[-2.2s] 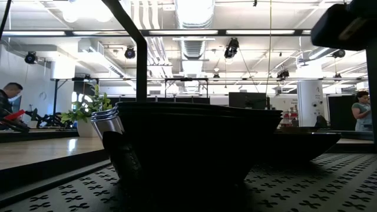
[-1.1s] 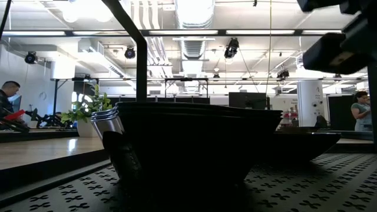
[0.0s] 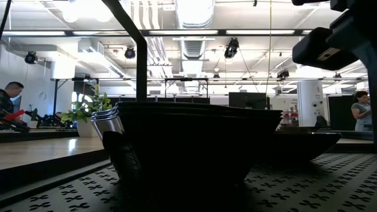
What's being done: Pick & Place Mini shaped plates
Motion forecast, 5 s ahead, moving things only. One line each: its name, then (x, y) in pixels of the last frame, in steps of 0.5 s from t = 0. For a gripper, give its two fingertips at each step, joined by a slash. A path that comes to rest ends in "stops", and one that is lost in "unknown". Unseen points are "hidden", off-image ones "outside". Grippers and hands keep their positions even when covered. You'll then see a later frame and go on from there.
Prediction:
robot's left gripper: outside outside outside outside (157, 38)/(159, 37) (149, 84)/(152, 83) (155, 114)/(157, 114) (154, 123)/(157, 121) (153, 128)/(155, 126) (154, 130)/(157, 129) (154, 130)/(157, 129)
robot's right gripper: outside outside outside/(363, 28) outside outside outside outside stops

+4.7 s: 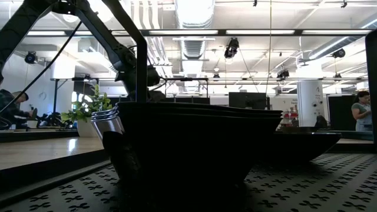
black oval mini plate: hidden hidden hidden hidden hidden (187, 75) (215, 80) (244, 84) (265, 92) (278, 111) (287, 134)
robot's left gripper: (153, 132)/(156, 130) (153, 129)/(156, 128) (152, 134)/(155, 133) (155, 136)/(155, 135) (160, 109)/(160, 109) (177, 67)/(177, 67) (212, 55)/(212, 55) (238, 67)/(238, 67) (252, 90)/(252, 90) (259, 101)/(259, 101) (263, 111)/(263, 111)

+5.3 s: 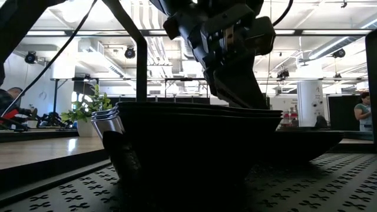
black hexagonal mini bowl: (297, 134) (297, 134) (297, 134) (297, 134) (297, 134) (297, 134) (297, 134) (296, 134) (295, 134) (292, 128) (274, 107)
robot's left gripper: (262, 114)/(263, 111) (250, 60)/(251, 57) (227, 12)/(228, 9) (218, 1)/outside (217, 2)/outside (217, 2)/outside (217, 2)/outside (217, 2)/outside (217, 2)/outside (217, 2)/outside outside
robot's right gripper: outside outside (274, 16)/(274, 18) (287, 63)/(288, 63) (287, 93)/(288, 93) (292, 108)/(294, 108) (292, 120)/(295, 119) (293, 127)/(296, 127) (295, 129)/(298, 129) (298, 126)/(298, 126) (281, 102)/(281, 102)

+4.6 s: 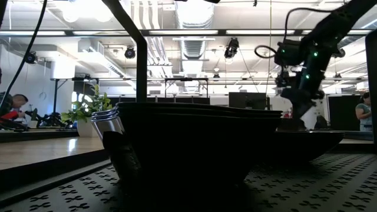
black hexagonal mini bowl: (291, 127) (270, 102) (249, 79) (229, 55) (210, 28) (187, 21) (174, 36) (182, 45) (178, 60) (177, 64) (177, 64)
robot's left gripper: (217, 2)/outside outside outside outside outside outside outside outside stops
robot's right gripper: (294, 122)/(294, 122) (277, 97)/(277, 97) (261, 62)/(261, 62) (251, 46)/(251, 46) (258, 12)/(258, 12) outside (241, 20)/(241, 20) (250, 26)/(250, 26) (251, 26)/(240, 29) (234, 16)/(222, 19) outside

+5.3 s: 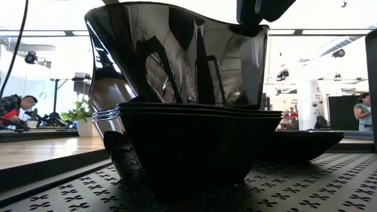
black hexagonal mini bowl: (177, 64) (176, 136) stops
stack of black hexagonal bowls: (186, 147) (175, 146) stops
robot's right gripper: (263, 21)/(251, 26) (259, 77)/(249, 77) outside outside outside outside outside outside outside outside outside

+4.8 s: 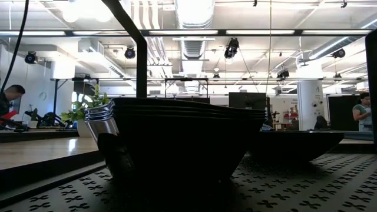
glossy black mini dish: hidden hidden hidden hidden hidden hidden hidden (276, 6) (289, 33) (291, 64) (298, 87)
robot's right gripper: outside outside outside outside outside outside outside (273, 8)/(273, 8) (263, 30)/(263, 30) (259, 57)/(258, 57) (258, 83)/(258, 83)

